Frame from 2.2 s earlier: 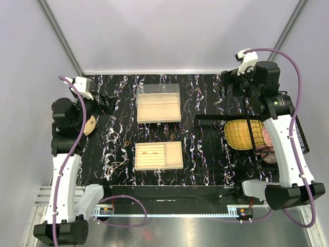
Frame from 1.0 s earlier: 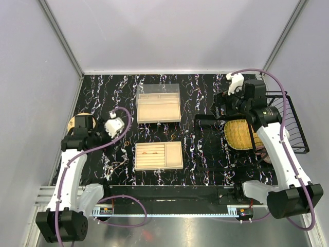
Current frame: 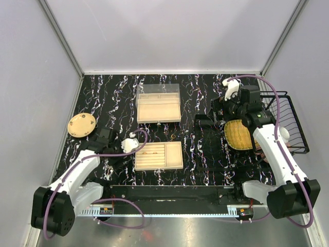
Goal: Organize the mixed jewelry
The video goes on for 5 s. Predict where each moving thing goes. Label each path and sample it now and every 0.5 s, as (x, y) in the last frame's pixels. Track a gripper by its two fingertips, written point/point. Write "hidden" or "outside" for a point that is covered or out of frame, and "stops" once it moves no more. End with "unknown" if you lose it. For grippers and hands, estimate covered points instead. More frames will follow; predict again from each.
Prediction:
thin chain necklace: (117, 166) (117, 166) (117, 166) (117, 166) (117, 166) (120, 153) (124, 139) (133, 118) (143, 109) (144, 109) (146, 110)
robot's left gripper: (118, 154)/(123, 165) (118, 155)/(123, 165) (119, 158)/(123, 166) (121, 160)/(123, 164) (123, 161)/(123, 161) (125, 153)/(125, 153) (129, 132)/(129, 132) (136, 110)/(136, 110) (143, 105)/(143, 105) (145, 103)/(145, 103) (147, 104)/(147, 104)

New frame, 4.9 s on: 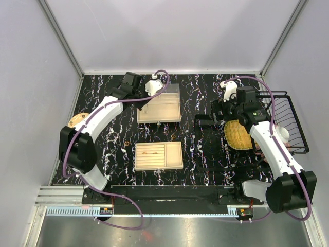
thin chain necklace: (145, 110) (146, 115) (149, 117) (153, 116) (157, 116) (159, 116) (159, 116) hidden hidden hidden hidden
robot's left gripper: (147, 103)/(147, 103) (148, 110)/(148, 110) (157, 114)/(157, 114) (164, 112)/(164, 112) (168, 112)/(168, 112) (168, 112)/(169, 113) (167, 104)/(170, 111) (161, 113)/(165, 121) (156, 128)/(159, 136) (155, 127)/(158, 135) (154, 125)/(157, 133)

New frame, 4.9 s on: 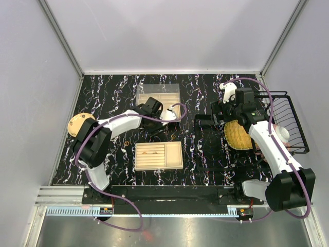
beige jewelry box drawer: (159, 111) (159, 108) (158, 105) (158, 102) stops
robot's left gripper: (153, 126)/(156, 134) (155, 122)/(158, 129) (156, 117)/(159, 124) (156, 112)/(160, 120) (156, 112)/(160, 119) (151, 112)/(155, 119) (123, 117)/(129, 125) (114, 126)/(120, 132) (114, 134)/(120, 139) (116, 137)/(119, 140) (118, 140)/(118, 140)

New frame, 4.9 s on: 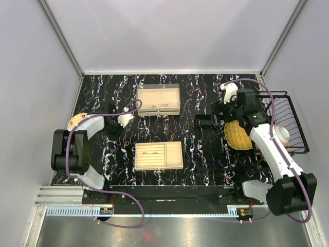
silver bracelet: (112, 137) (122, 135) (153, 146) (166, 153) (170, 155) stops
robot's left gripper: (118, 140)/(118, 140) (132, 134)/(132, 134) (163, 145)/(163, 145) (175, 153)/(175, 154) (177, 156)/(177, 156) (173, 160)/(173, 160) (174, 158)/(174, 162) (174, 147)/(175, 154) (142, 125)/(145, 132) (124, 130)/(126, 136) (127, 130)/(127, 137)

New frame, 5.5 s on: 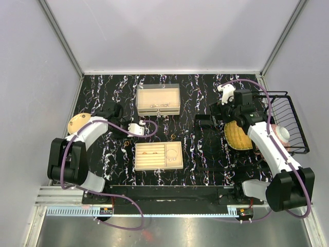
small gold ring: (126, 144) (126, 144) (126, 144) (126, 144) (126, 144) (126, 144) (126, 144) (126, 144) (126, 144) (129, 137) (139, 117)
robot's left gripper: (127, 132)/(127, 139) (128, 133)/(127, 139) (128, 132)/(127, 138) (129, 134)/(127, 140) (131, 137)/(129, 142) (131, 138)/(128, 143) (130, 139)/(128, 143) (129, 140)/(128, 143) (129, 142)/(128, 143) (130, 140)/(130, 140) (142, 112)/(142, 112)
robot's right gripper: (212, 118)/(227, 111) (212, 120)/(227, 113) (210, 122)/(224, 114) (208, 121)/(222, 114) (208, 122)/(222, 114) (208, 122)/(222, 114) (208, 122)/(222, 114) (208, 122)/(222, 114) (209, 122)/(223, 114) (209, 119)/(223, 112) (192, 100)/(204, 93)

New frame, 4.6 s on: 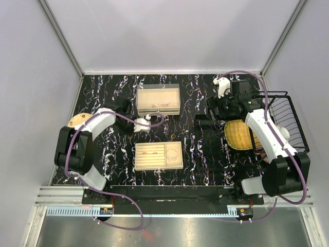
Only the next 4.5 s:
small gold ring: (130, 136) (141, 113) (149, 106) (155, 101) (161, 96) stops
robot's left gripper: (131, 135)/(131, 135) (147, 108)/(147, 108) (159, 93)/(159, 93) (160, 94)/(160, 94) (160, 95)/(160, 95) (160, 95)/(160, 95) (161, 96)/(161, 96) (161, 96)/(161, 96) (161, 96)/(161, 96) (155, 90)/(159, 91)
robot's right gripper: (208, 115)/(222, 108) (188, 99)/(199, 93) (174, 97)/(183, 93) (166, 93)/(172, 91) (164, 93)/(168, 92) (162, 94)/(166, 93) (162, 95)/(164, 94) (161, 96)/(163, 95) stops

